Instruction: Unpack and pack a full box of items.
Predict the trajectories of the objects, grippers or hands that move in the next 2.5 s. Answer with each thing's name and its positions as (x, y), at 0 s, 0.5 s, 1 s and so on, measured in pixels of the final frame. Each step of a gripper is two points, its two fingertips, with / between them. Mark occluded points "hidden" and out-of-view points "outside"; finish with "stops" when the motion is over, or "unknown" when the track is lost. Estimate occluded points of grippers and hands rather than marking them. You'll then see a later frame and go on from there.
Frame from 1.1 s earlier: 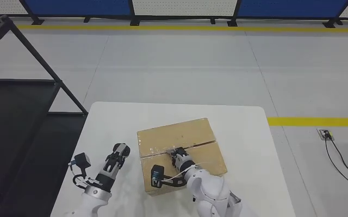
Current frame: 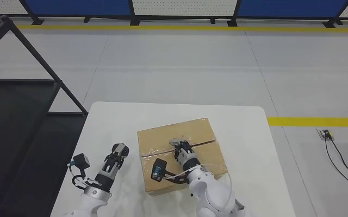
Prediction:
small gray box cutter: (176, 142) (177, 145) (183, 144) (188, 143) (197, 143) (204, 142)
robot's right gripper: (174, 138)/(174, 138) (171, 141)/(171, 140) (184, 142)/(184, 142) (186, 139)/(186, 139) (193, 140)/(193, 140) (221, 135)/(221, 135)

